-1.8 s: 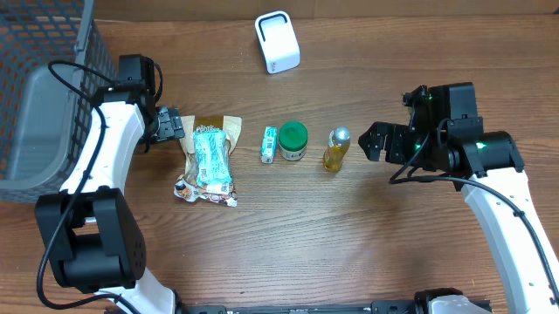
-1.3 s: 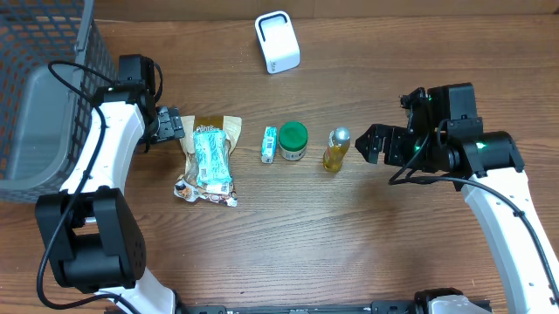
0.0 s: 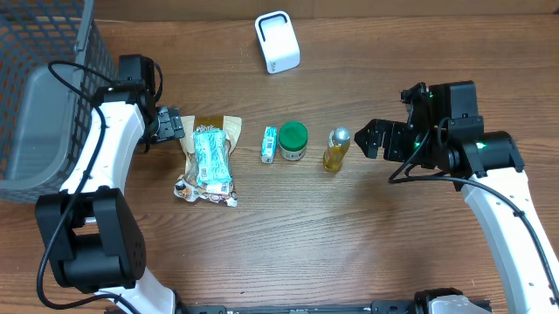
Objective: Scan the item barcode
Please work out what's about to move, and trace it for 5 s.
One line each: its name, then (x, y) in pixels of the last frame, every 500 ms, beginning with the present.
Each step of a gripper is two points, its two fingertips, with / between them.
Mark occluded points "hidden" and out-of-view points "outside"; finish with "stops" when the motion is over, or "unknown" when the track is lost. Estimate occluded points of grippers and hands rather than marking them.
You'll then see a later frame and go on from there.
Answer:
robot's right gripper: (357, 138)/(396, 142) (357, 138)/(396, 142) (357, 138)/(396, 142) (355, 137)/(393, 144) (334, 139)/(373, 143) (323, 134)/(366, 139) (324, 136)/(366, 142) (326, 134)/(367, 140) (320, 130)/(360, 136) (318, 137)/(358, 143) (325, 140)/(352, 143)

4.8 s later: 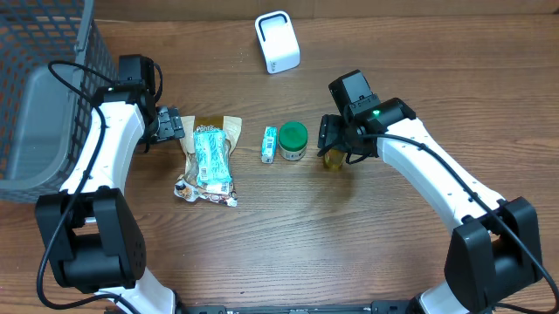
yellow liquid bottle with silver cap: (336, 149) (336, 149) (336, 149) (343, 151) (336, 138) (321, 133) (311, 140) (311, 140) (311, 140) (311, 140) (320, 143)
robot's right gripper: (324, 138)/(352, 142) (325, 138)/(351, 141) (331, 138)/(346, 139) (334, 140)/(348, 142) (347, 120)/(359, 124) (325, 119)/(330, 121) stops

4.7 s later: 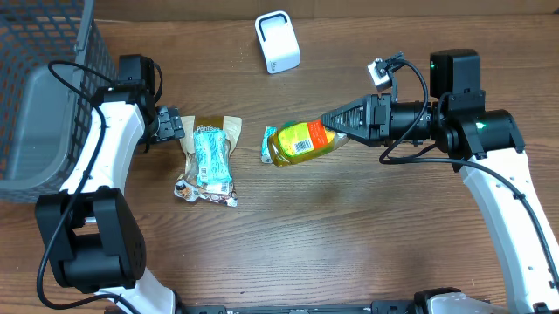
yellow liquid bottle with silver cap: (311, 140) (326, 144) (340, 148) (355, 152) stops
robot's right gripper: (323, 122)/(327, 124) (324, 121)/(327, 124) (335, 126)/(343, 130) (355, 137)/(368, 140) (350, 142)/(363, 143) (351, 136)/(364, 138) (350, 143)/(364, 144) (347, 146)/(370, 149) (351, 147)/(367, 149) stops

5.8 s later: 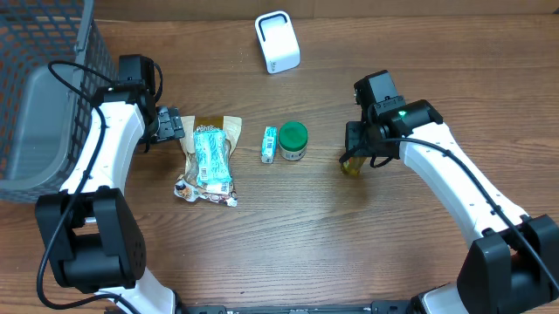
robot's right gripper: (349, 144)/(368, 144) (350, 147)/(367, 146) (348, 146)/(364, 146) (343, 145)/(366, 144) (344, 144)/(365, 143) (345, 143)/(363, 143) (345, 143)/(364, 143) (346, 144)/(363, 144) (345, 146)/(365, 146) (347, 147)/(364, 146) (350, 134)/(363, 133)

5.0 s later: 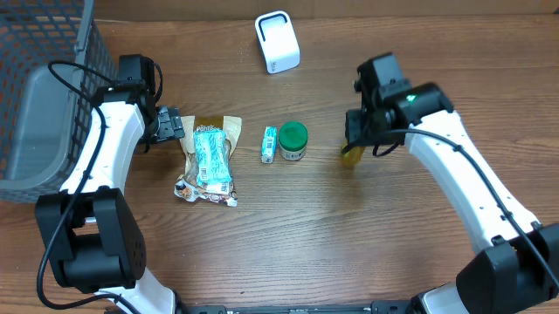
yellow liquid bottle with silver cap: (355, 145) (352, 72) (323, 44) hidden hidden hidden hidden hidden hidden (412, 97) (423, 126)
robot's right gripper: (350, 134)/(363, 133) (347, 66)/(361, 61) (317, 50)/(327, 42) (287, 32)/(294, 22) (281, 20)/(288, 10) (278, 18)/(284, 8) (277, 32)/(281, 22) (272, 25)/(279, 14) (330, 10)/(344, 4) (419, 87)/(431, 89) (423, 110)/(435, 113)

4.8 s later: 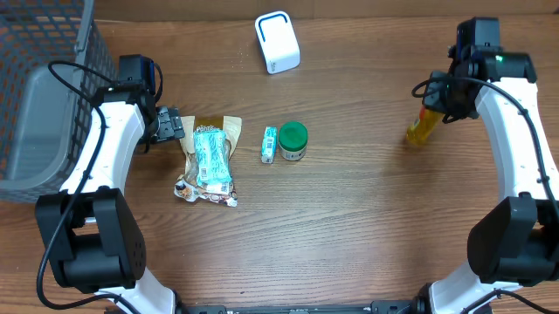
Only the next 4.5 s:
robot's right gripper: (427, 104)/(438, 107) (423, 110)/(437, 114) (424, 112)/(440, 116) (417, 111)/(447, 119) (415, 82)/(446, 90) (352, 82)/(388, 86) (289, 106)/(329, 106) (283, 111)/(324, 110) stops

